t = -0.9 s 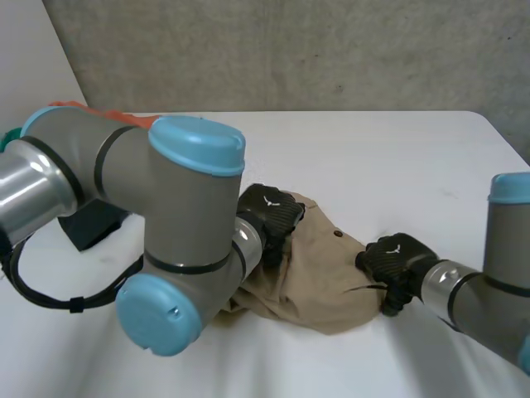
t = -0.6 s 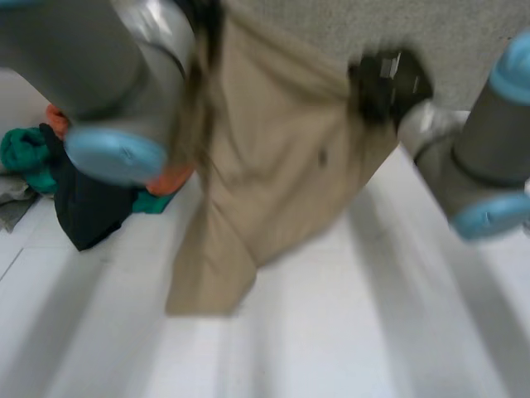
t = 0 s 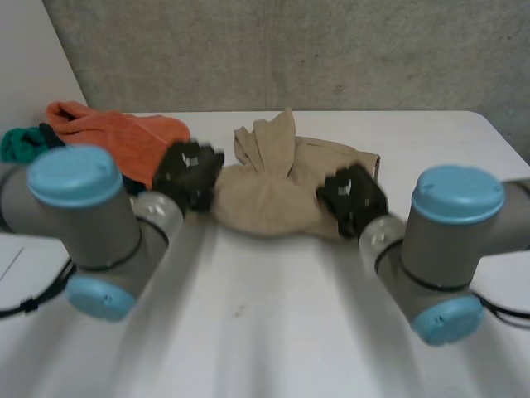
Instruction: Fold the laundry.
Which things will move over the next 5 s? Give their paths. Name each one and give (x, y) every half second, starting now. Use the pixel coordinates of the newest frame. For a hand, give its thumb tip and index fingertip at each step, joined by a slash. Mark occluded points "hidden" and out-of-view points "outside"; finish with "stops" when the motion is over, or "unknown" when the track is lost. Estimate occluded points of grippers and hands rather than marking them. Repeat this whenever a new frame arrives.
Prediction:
khaki shorts: (286, 181) (283, 197) (282, 209) (278, 210) (275, 211) (272, 212) (272, 227) (273, 241) (273, 253) (271, 252) (269, 251)
left robot hand: (202, 209)/(220, 170) (200, 260)/(215, 217) (171, 265)/(193, 226) (175, 275)/(198, 237) (178, 285)/(202, 247) (181, 295)/(207, 257) (202, 260)/(227, 229) (223, 225)/(246, 201) (234, 197)/(256, 179) (206, 202)/(224, 182) (182, 220)/(201, 192)
right robot hand: (344, 233)/(322, 201) (346, 257)/(328, 225) (356, 279)/(331, 250) (358, 276)/(334, 248) (361, 273)/(336, 247) (363, 269)/(339, 245) (364, 285)/(340, 259) (366, 301)/(341, 274) (367, 313)/(342, 286) (368, 313)/(343, 286) (366, 308)/(342, 280)

